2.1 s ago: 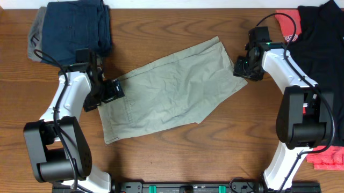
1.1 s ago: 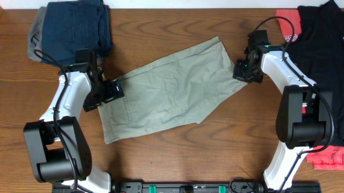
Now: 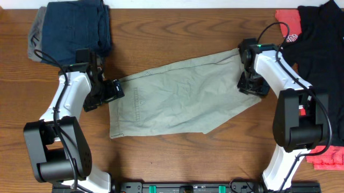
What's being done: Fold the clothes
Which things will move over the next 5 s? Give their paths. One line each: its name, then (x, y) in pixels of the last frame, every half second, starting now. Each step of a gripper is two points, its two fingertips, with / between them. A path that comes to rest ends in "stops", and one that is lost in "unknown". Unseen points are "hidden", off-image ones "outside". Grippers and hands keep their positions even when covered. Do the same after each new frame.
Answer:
robot's right gripper: (250, 94)/(266, 98) (251, 72)/(263, 75) (227, 73)/(227, 73) (223, 73)/(224, 73) (247, 65)/(251, 65) (238, 47)/(252, 48) (235, 62)/(244, 63) (241, 62)/(241, 62) (245, 58)/(245, 58) (244, 53)/(244, 53) (242, 51)/(242, 51)

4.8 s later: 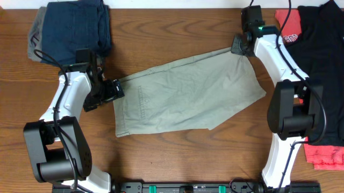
robot's right gripper: (243, 49)/(243, 49) (235, 53)/(253, 55) (231, 51)/(240, 52) (229, 60)/(247, 60) (239, 52)/(256, 52) (234, 55)/(247, 55) (236, 58)/(242, 59) (240, 54)/(240, 54) (239, 51)/(239, 51) (238, 43)/(238, 43) (241, 37)/(241, 37)

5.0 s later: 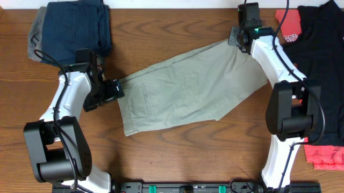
khaki shorts: (191, 86) (191, 86) (191, 86) (191, 86) (191, 86) (187, 89) (169, 97) (166, 96) stops
robot's left gripper: (100, 105)/(122, 96) (100, 105)/(122, 96) (113, 101)/(119, 98) (137, 100)/(137, 99) (146, 101)/(146, 101) (146, 110)/(147, 109) (119, 117)/(119, 117) stops
robot's right gripper: (241, 37)/(241, 37) (235, 42)/(259, 46) (246, 62)/(246, 62) (240, 80)/(240, 80) (241, 86)/(241, 86) (239, 96)/(239, 96) (236, 98)/(236, 98) (206, 73)/(206, 73) (206, 83)/(206, 83) (233, 78)/(233, 78) (244, 75)/(244, 75)

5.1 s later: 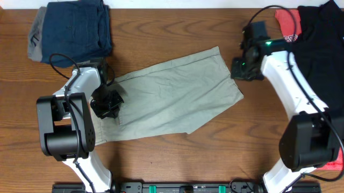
robot's left gripper: (117, 117)/(118, 117) (117, 117)/(118, 117) (117, 117)/(118, 117) (117, 117)/(118, 117) (113, 114)/(114, 114) (108, 114)/(129, 103) (99, 105)/(119, 93) (73, 108)/(93, 92) (73, 107)/(92, 92) (79, 116)/(98, 102) (89, 121)/(107, 106)
robot's right gripper: (239, 78)/(239, 78) (235, 95)/(235, 95) (243, 98)/(243, 98) (261, 102)/(261, 102) (259, 74)/(280, 83) (258, 67)/(283, 79) (254, 75)/(277, 87) (256, 72)/(279, 83) stops

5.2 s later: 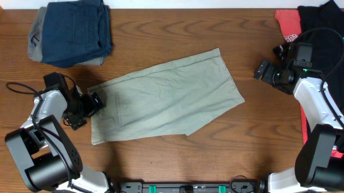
khaki shorts: (166, 98) (166, 98) (176, 95) (168, 96) (138, 96) (147, 91) (153, 90) (159, 89) (162, 88) stops
robot's left gripper: (89, 121)/(107, 107) (101, 117)/(115, 102) (115, 115)/(118, 112) (104, 114)/(105, 113) (77, 94)/(78, 94) (105, 72)/(106, 71) (153, 68)/(154, 67) (176, 71)/(177, 70) (186, 69)/(189, 69) (188, 72)/(193, 71) (188, 75)/(196, 73)

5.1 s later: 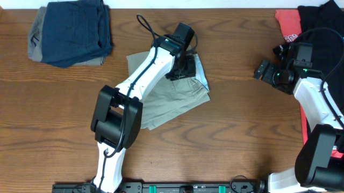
khaki shorts: (164, 86) (164, 86) (165, 86) (166, 86) (166, 86) (166, 86) (167, 86) (175, 86) stops
robot's left gripper: (185, 76)/(196, 74) (190, 86)/(205, 84) (200, 94)/(214, 94) (200, 97)/(216, 98) (201, 84)/(223, 85) (186, 66)/(203, 65) (197, 82)/(206, 81) (209, 84)/(216, 84) (183, 75)/(204, 71) (132, 71)/(155, 65) (135, 88)/(155, 82)

